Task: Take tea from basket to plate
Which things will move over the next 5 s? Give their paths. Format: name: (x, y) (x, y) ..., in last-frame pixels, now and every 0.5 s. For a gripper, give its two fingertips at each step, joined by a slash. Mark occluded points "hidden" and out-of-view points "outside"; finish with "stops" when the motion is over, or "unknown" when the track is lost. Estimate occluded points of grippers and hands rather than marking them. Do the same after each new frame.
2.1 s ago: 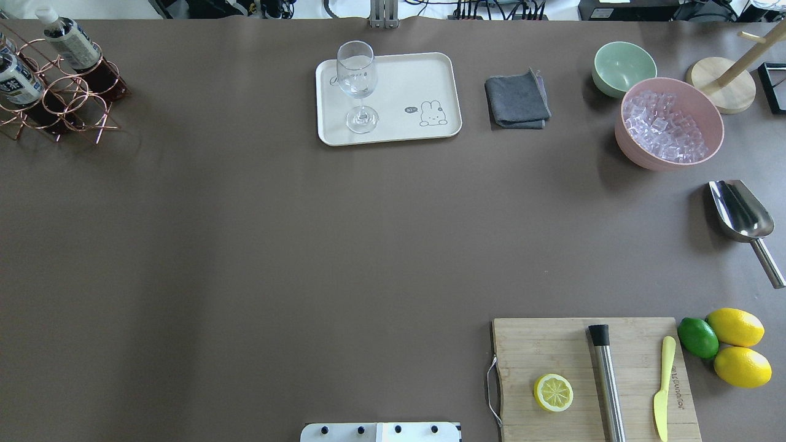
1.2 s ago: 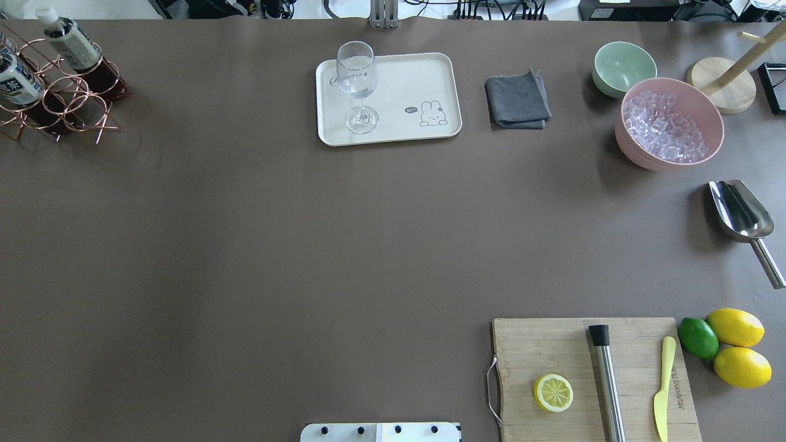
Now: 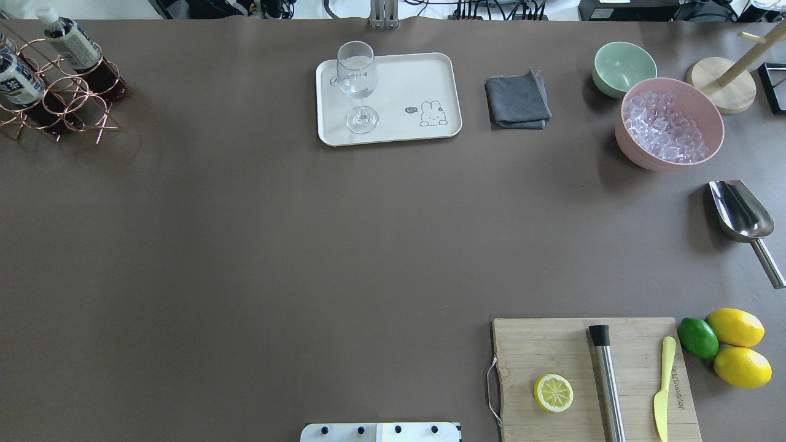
white-capped tea bottle: (83, 56) (83, 56) (83, 56) (83, 56) (83, 56) (83, 56) (83, 56) (83, 56) (84, 56) (88, 54) (102, 57)

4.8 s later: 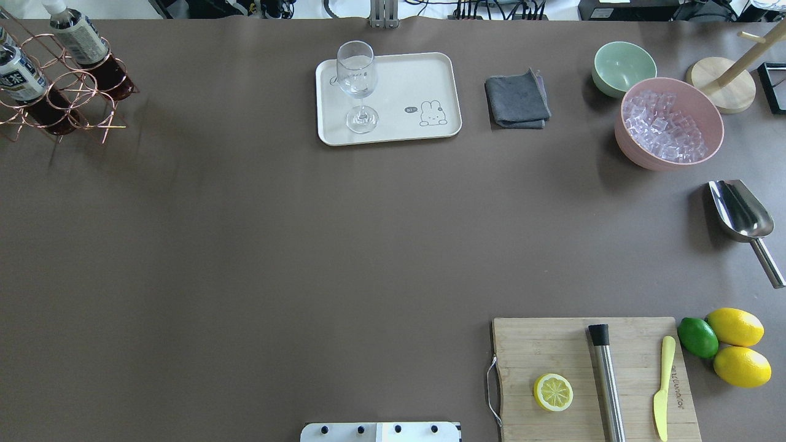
copper wire basket: (47, 83) (70, 103) (97, 127) (208, 152) (245, 165) (340, 229) (355, 244) (365, 257) (374, 261) (378, 263) (379, 265)
white-capped tea bottle: (91, 52) (117, 64) (156, 83) (264, 109) (299, 125) (385, 185) (401, 201) (413, 215) (419, 215) stops
white-capped tea bottle: (29, 86) (53, 108) (91, 133) (206, 162) (244, 179) (340, 242) (357, 259) (369, 272) (378, 274) stops
white-capped tea bottle: (2, 54) (16, 66) (40, 86) (149, 118) (185, 133) (279, 203) (295, 218) (306, 230) (314, 236) stops
robot's left gripper: outside outside (35, 39)/(37, 24) (160, 79)/(161, 64) (254, 129)/(253, 115) (319, 174)/(316, 160) (357, 194)/(353, 179) (367, 214)/(364, 199) (367, 216)/(364, 202) (368, 220)/(365, 206) (371, 228)/(368, 213)
robot's right gripper: outside outside outside (774, 141)/outside (749, 144)/(766, 110) (664, 162)/(678, 126) (552, 191)/(569, 152) (500, 223)/(520, 182) (497, 228)/(518, 186) (489, 230)/(510, 187) (457, 220)/(482, 179)

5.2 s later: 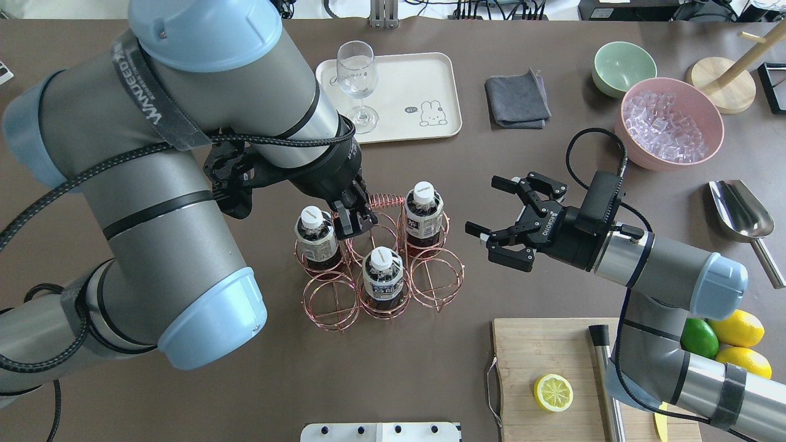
robot's left gripper: (371, 228)/(368, 213) (371, 228)/(368, 214) (370, 228)/(368, 213) (370, 227)/(368, 213) (371, 227)/(368, 212) (370, 225)/(367, 211) (370, 225)/(367, 211) (370, 225)/(367, 210) (370, 225)/(367, 211) (370, 225)/(367, 211) (360, 205)/(357, 191)
robot's right gripper: (448, 219)/(474, 178) (424, 217)/(453, 176) (415, 217)/(445, 179) (405, 210)/(433, 176) (408, 204)/(431, 177) (412, 196)/(436, 169) (405, 189)/(426, 166) (402, 190)/(423, 167) (404, 194)/(423, 173) (405, 190)/(417, 177) (407, 188)/(419, 174)

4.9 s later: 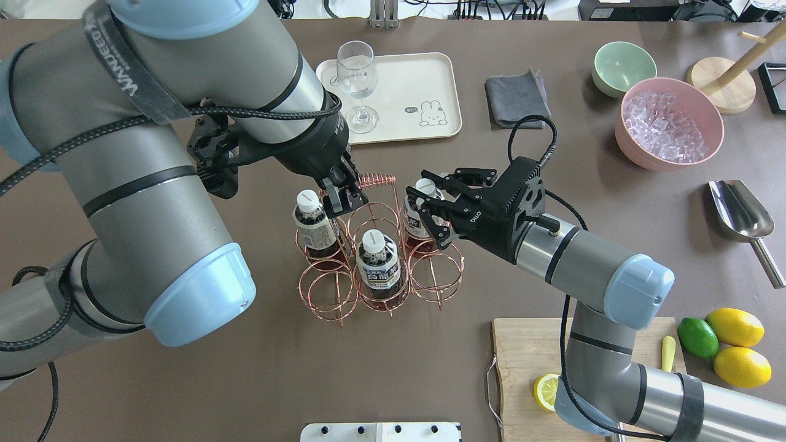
copper wire basket: (378, 255) (372, 259) (370, 256) (365, 235) (359, 211) (280, 186) (201, 162) (143, 145) (82, 124) (65, 113) (58, 107)
white-capped tea bottle: (424, 217) (423, 217) (424, 211) (454, 173) (489, 131) (478, 96) (467, 61) (461, 43) (452, 43) (442, 60) (435, 77)
white-capped tea bottle: (379, 268) (373, 273) (370, 272) (366, 250) (360, 226) (277, 200) (193, 174) (132, 156) (64, 132) (46, 119) (40, 114)
white-capped tea bottle: (317, 228) (316, 230) (316, 225) (306, 210) (295, 194) (221, 159) (146, 125) (94, 104) (37, 82) (22, 77) (15, 77)
robot's left gripper: (363, 210)/(360, 196) (354, 197)/(351, 182) (353, 195)/(349, 180) (351, 194)/(348, 180) (339, 181)/(335, 167) (266, 150)/(265, 135) (142, 105)/(144, 90) (17, 64)/(23, 52) outside outside outside
robot's right gripper: (406, 189)/(419, 175) (406, 182)/(419, 168) (407, 173)/(422, 159) (427, 137)/(443, 122) (471, 78)/(487, 64) (480, 34)/(495, 21) outside outside (433, 7)/outside (426, 36)/(440, 29) (430, 44)/(444, 37)

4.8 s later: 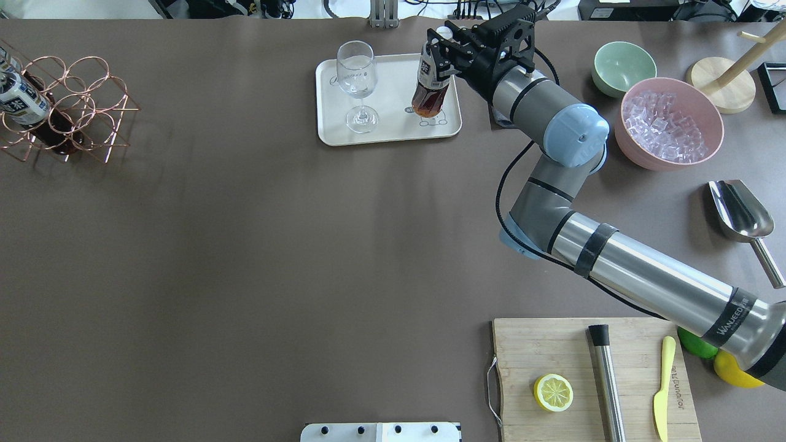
copper wire basket: (52, 104) (68, 110) stops
white-capped tea bottle: (33, 109) (48, 120) stops
robot's right gripper: (428, 41)/(442, 35) (430, 45)/(445, 38) (419, 56)/(452, 40) (420, 78)/(459, 56) (442, 123)/(479, 98) (522, 139)/(560, 119) (638, 161)/(680, 154) (732, 189)/(781, 188) outside outside outside

